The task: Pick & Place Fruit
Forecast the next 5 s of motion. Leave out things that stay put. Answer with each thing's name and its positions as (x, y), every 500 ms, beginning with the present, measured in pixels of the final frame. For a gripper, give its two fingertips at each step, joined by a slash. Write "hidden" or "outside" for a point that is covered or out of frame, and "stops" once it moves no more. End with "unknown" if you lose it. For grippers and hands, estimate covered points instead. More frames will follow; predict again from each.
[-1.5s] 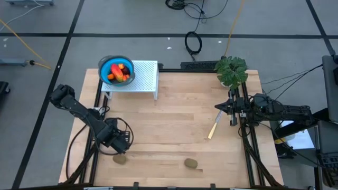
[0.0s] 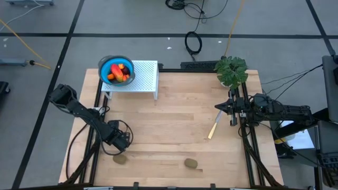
dark red pomegranate: hidden hidden hidden (131, 135) (140, 128) (139, 124) (136, 121) (136, 120) (132, 107) (128, 90) (122, 79)
robot's left gripper: (108, 138)/(119, 139) (110, 139)/(117, 139) (112, 141)/(119, 141) (134, 135)/(138, 134) (146, 125)/(147, 127) (144, 118)/(144, 126) (139, 116)/(140, 126) (139, 117)/(139, 127) (137, 100)/(135, 104) (128, 86)/(131, 86) (121, 74)/(127, 74)

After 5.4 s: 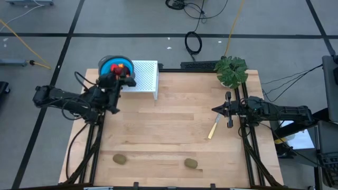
dark red pomegranate: (118, 71) (117, 69) (127, 73) (130, 71) hidden hidden hidden hidden (126, 72) stops
robot's left gripper: (117, 67)/(124, 67) (116, 65)/(123, 65) (127, 69)/(134, 70) (133, 67)/(139, 68) (125, 64)/(131, 64) (123, 69)/(129, 69) (125, 70)/(131, 71) (123, 70)/(132, 70) (122, 57)/(132, 58) (135, 66)/(140, 68) (149, 94)/(151, 94)
robot's right gripper: (212, 110)/(212, 110) (212, 110)/(212, 110) (212, 110)/(212, 110) (212, 110)/(212, 110) (212, 110)/(212, 110) (212, 109)/(212, 109) (212, 105)/(212, 105) (212, 105)/(212, 105) (212, 105)/(212, 105) (213, 117)/(213, 117) (213, 117)/(213, 117)

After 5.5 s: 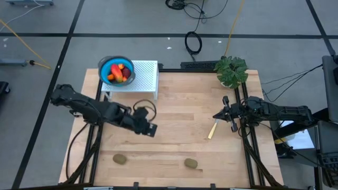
brown kiwi: (120, 159) hidden hidden hidden hidden hidden hidden hidden (130, 151) (141, 149) (151, 141)
robot's left gripper: (153, 130)/(153, 130) (130, 147)/(131, 147) (120, 151)/(120, 151) (117, 150)/(118, 154) (118, 150)/(118, 161) (119, 150)/(118, 163) (120, 151)/(118, 163) (121, 151)/(119, 162) (122, 153)/(121, 161) (140, 148)/(142, 156) (158, 139)/(159, 147)

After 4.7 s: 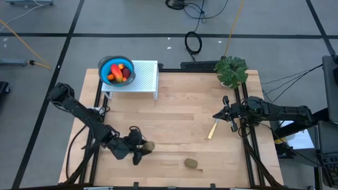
brown kiwi: (148, 147) (153, 137) (157, 128) (159, 118) (160, 111) (163, 111) (165, 96) (162, 74) (146, 57) hidden hidden
robot's left gripper: (150, 145)/(152, 152) (161, 134)/(161, 142) (161, 126)/(160, 135) (163, 117)/(162, 117) (165, 112)/(162, 107) (166, 113)/(166, 112) (167, 98)/(170, 98) (164, 74)/(168, 76) (144, 57)/(151, 60) (115, 56)/(124, 58) (100, 65)/(109, 65)

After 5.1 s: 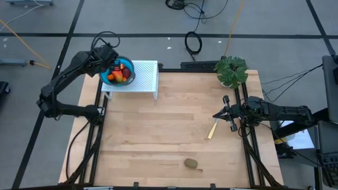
robot's left gripper: (100, 65)/(110, 65) (105, 71)/(114, 71) (106, 72)/(114, 73) (104, 72)/(115, 73) (105, 66)/(118, 68) (113, 71)/(125, 74) (131, 84)/(135, 86) (147, 107)/(148, 108) (150, 119)/(150, 119) (141, 114)/(141, 114) (134, 113)/(134, 113)
robot's right gripper: (213, 117)/(213, 117) (213, 117)/(213, 117) (212, 114)/(212, 114) (212, 114)/(212, 114) (213, 113)/(213, 113) (214, 114)/(214, 114) (210, 124)/(210, 124) (211, 137)/(211, 137) (209, 138)/(209, 138) (198, 138)/(198, 138) (191, 144)/(191, 144)

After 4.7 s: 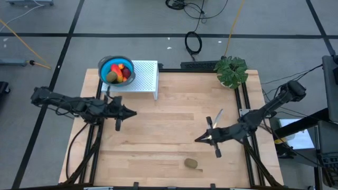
robot's right gripper: (195, 141)/(195, 141) (189, 147)/(189, 147) (192, 166)/(192, 166) (194, 165)/(194, 162) (195, 168)/(194, 160) (195, 168)/(194, 161) (193, 168)/(195, 155) (195, 171)/(195, 157) (197, 174)/(196, 161) (193, 170)/(192, 156) (190, 169)/(190, 155)

